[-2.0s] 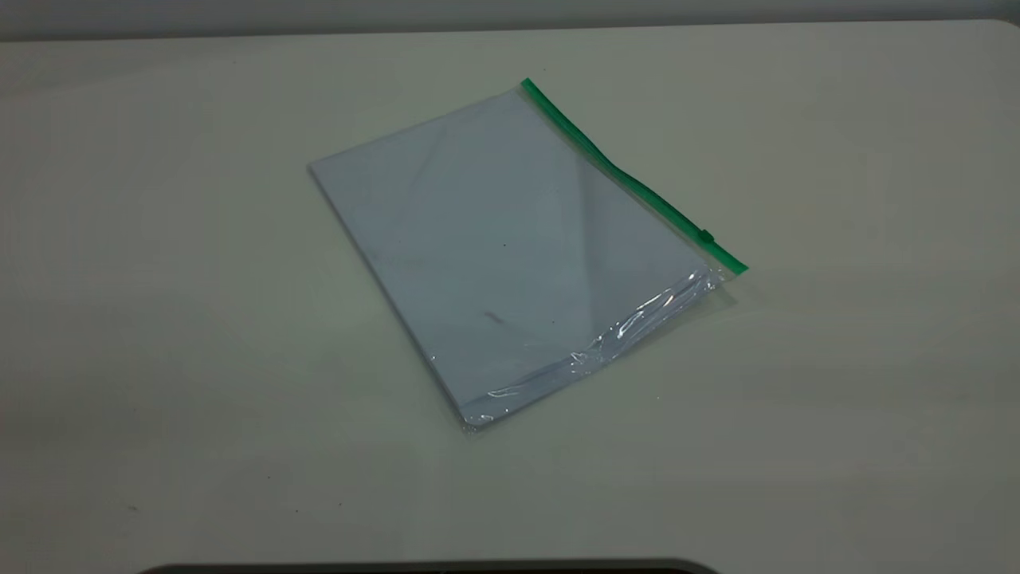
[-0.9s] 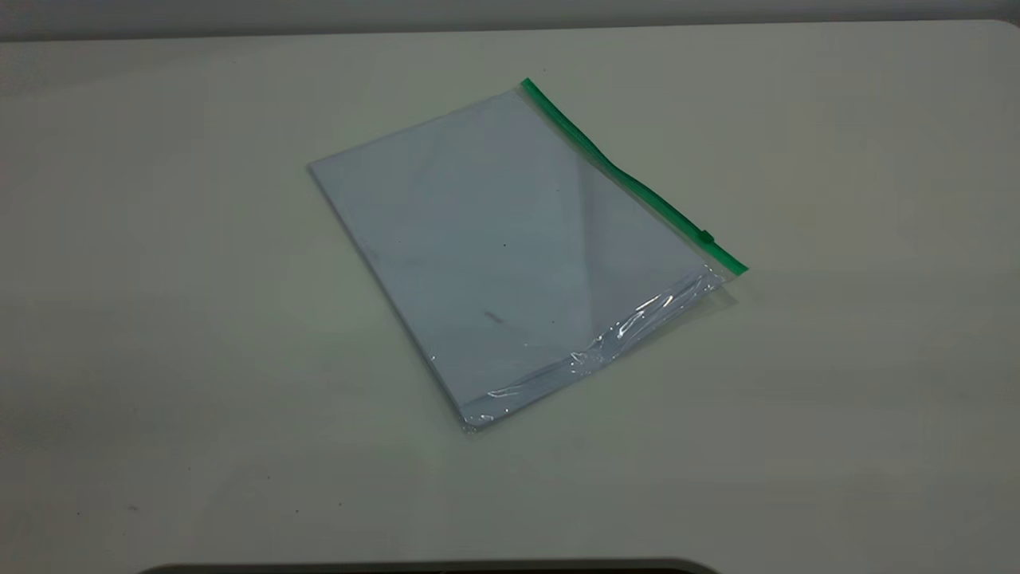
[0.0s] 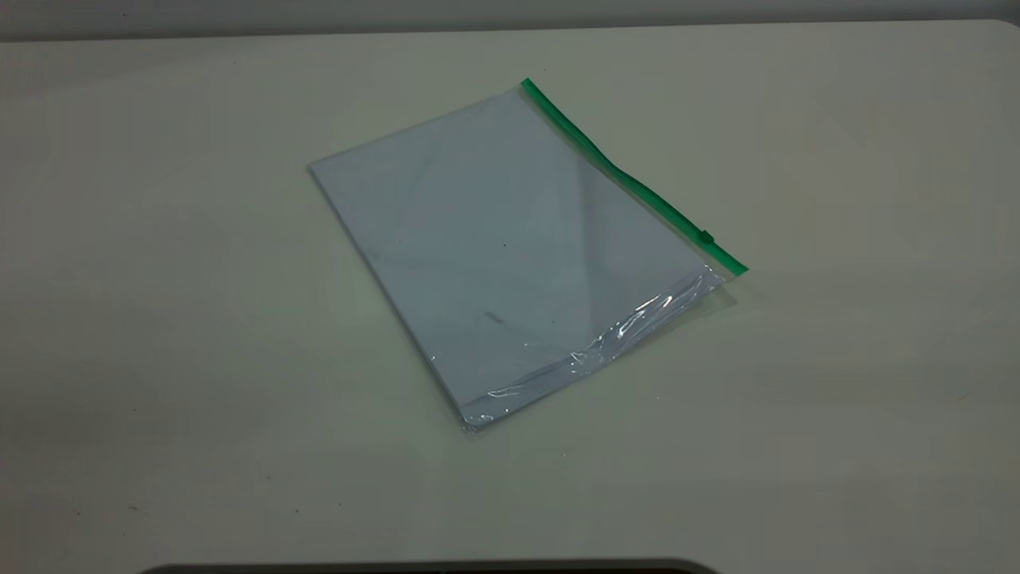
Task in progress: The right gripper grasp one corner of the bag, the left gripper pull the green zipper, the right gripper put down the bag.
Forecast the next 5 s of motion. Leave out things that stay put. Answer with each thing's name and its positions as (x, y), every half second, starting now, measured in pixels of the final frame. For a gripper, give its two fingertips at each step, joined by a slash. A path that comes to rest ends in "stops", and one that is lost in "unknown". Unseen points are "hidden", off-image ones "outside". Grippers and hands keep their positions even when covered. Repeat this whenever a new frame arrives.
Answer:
clear document bag with green zipper: (513, 247) (513, 247) (513, 247) (513, 247) (513, 247) (513, 247) (513, 247) (513, 247) (510, 241) (503, 214) (487, 192)
robot's right gripper: outside outside outside (825, 241)/(876, 256) (751, 272)/(788, 291) (719, 275)/(748, 296) (709, 264)/(735, 286) (675, 275)/(698, 291) (678, 275)/(680, 276) (666, 153)/(668, 153) (609, 115)/(610, 114)

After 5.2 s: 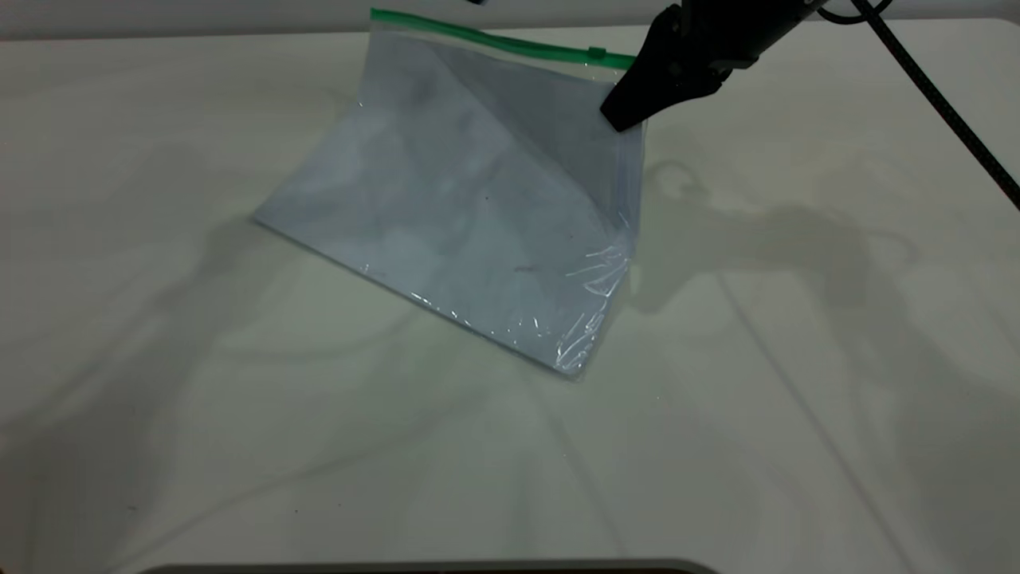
clear document bag with green zipper: (480, 187) (483, 193) (483, 193) (484, 196) (490, 194) (497, 192) (509, 190) (525, 187) (540, 184) stops
robot's left gripper: outside (560, 24)/(580, 48) (602, 56)/(618, 83) (614, 53)/(629, 74) (616, 60)/(625, 71) (618, 60)/(622, 67) (622, 56)/(624, 60) (623, 49)/(626, 53) (591, 39)/(593, 44) (520, 35)/(522, 39) (442, 51)/(444, 54)
robot's right gripper: (615, 116)/(616, 115) (616, 124)/(617, 123) (616, 125)/(617, 123) (616, 125)/(617, 124) (619, 123)/(620, 122) (627, 120)/(628, 119) (653, 110)/(654, 109) (680, 97)/(681, 96) (701, 83)/(702, 82) (719, 79)/(720, 78) (723, 78)/(724, 77)

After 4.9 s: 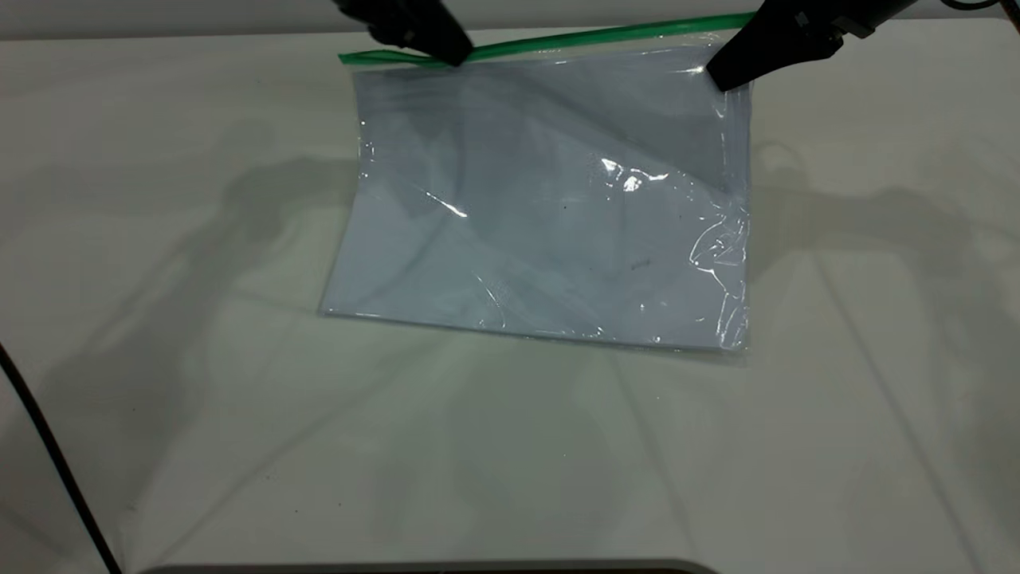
clear document bag with green zipper: (545, 185) (544, 187) (546, 187) (550, 194) (557, 215) (563, 235) stops
robot's left gripper: (453, 50)/(455, 53) (392, 44)/(394, 48) (362, 41)/(364, 44) (362, 40)/(364, 43) outside outside outside outside outside outside outside
robot's right gripper: (722, 78)/(723, 77) (723, 78)/(724, 77) (728, 79)/(729, 78) (729, 77)/(730, 77) (739, 72)/(765, 53) outside outside outside outside outside outside

